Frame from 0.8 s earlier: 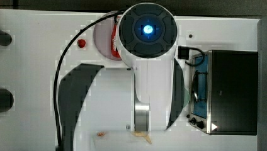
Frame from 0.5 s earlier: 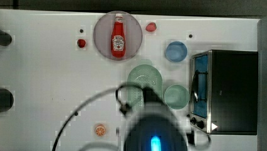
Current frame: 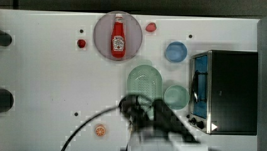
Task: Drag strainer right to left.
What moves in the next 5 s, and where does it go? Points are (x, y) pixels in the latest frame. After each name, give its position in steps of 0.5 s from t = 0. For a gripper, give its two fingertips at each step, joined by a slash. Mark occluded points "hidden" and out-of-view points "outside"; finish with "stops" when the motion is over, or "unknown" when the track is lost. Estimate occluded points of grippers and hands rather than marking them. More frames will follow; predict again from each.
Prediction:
green oval strainer: (145, 91) (145, 91) (145, 91) (145, 91) (139, 90) (126, 91) (110, 95) (96, 97) (83, 93) (69, 94) (60, 93)
gripper: (155, 130)/(134, 105) (148, 105)/(142, 85) (140, 106)/(138, 89) (136, 98)/(134, 82) (127, 99)/(126, 82) (114, 97)/(113, 81) (97, 105)/(96, 88) (84, 104)/(84, 87) (71, 101)/(71, 84) (56, 103)/(57, 87) (48, 99)/(48, 82)

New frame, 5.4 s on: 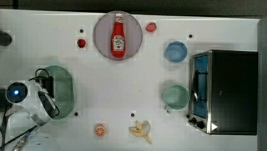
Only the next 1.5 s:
gripper: (47, 101)/(46, 84) (57, 105)/(54, 88) (73, 84)/(66, 61) (191, 95)/(180, 65)

